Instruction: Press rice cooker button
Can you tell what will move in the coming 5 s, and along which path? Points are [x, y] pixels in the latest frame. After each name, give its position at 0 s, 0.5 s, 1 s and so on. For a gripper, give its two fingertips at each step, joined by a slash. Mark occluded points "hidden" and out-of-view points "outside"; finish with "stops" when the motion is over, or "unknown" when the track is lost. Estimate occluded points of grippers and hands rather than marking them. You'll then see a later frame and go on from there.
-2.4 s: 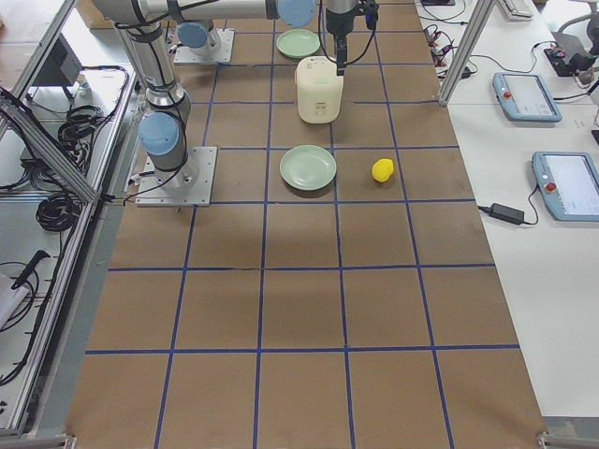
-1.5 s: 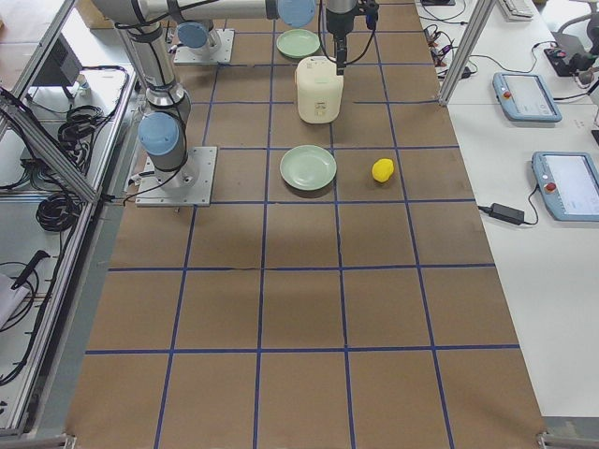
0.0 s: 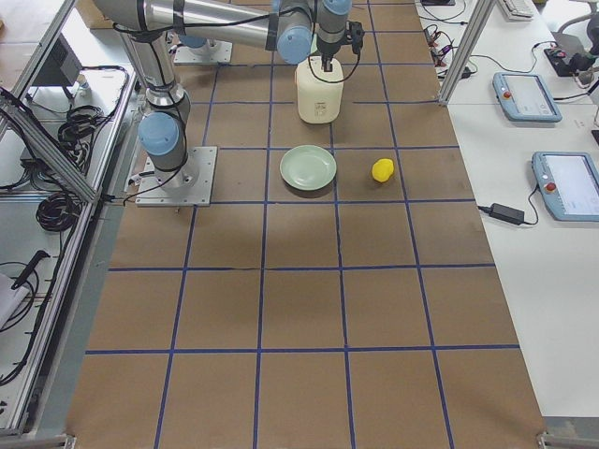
robot gripper: [327, 72]/[328, 70] [323, 77]/[325, 75] [320, 80]/[322, 78] [321, 81]/[323, 79] [323, 83]/[325, 81] [325, 85]/[327, 83] stops

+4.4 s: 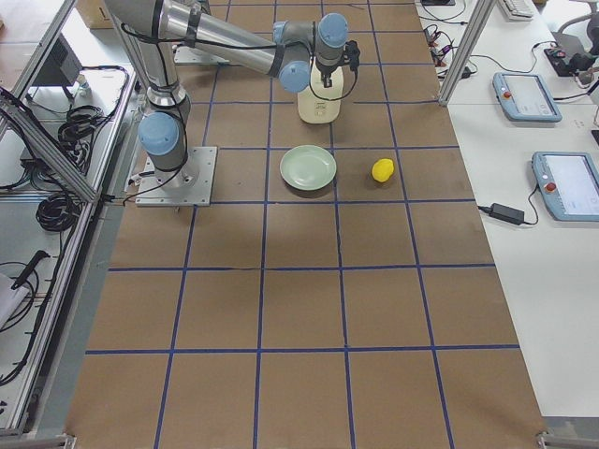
cream rice cooker: [319, 90] [319, 90] [319, 90] [319, 87] [319, 82] [319, 77] stops
robot gripper: [327, 88]/[328, 86] [327, 88]/[329, 86] [328, 88]/[330, 86] [329, 84]/[331, 82] [330, 76]/[331, 74] [331, 68]/[332, 67] [335, 68]/[336, 66] [341, 71]/[341, 69] [346, 73]/[347, 71] [345, 74]/[345, 72] [340, 75]/[340, 73]

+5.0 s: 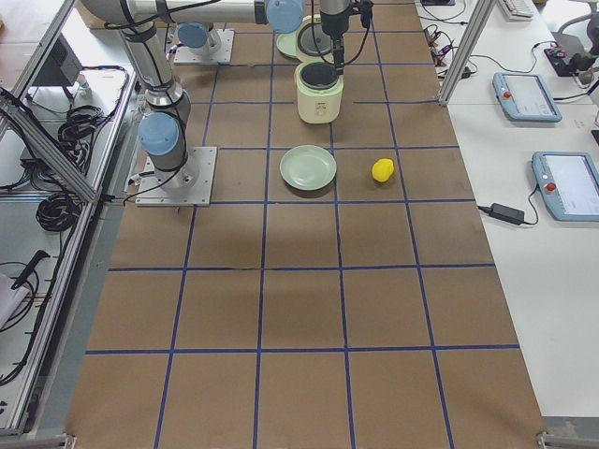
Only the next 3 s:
robot gripper: [340, 75]/[340, 73] [334, 76]/[334, 74] [330, 77]/[330, 75] stops

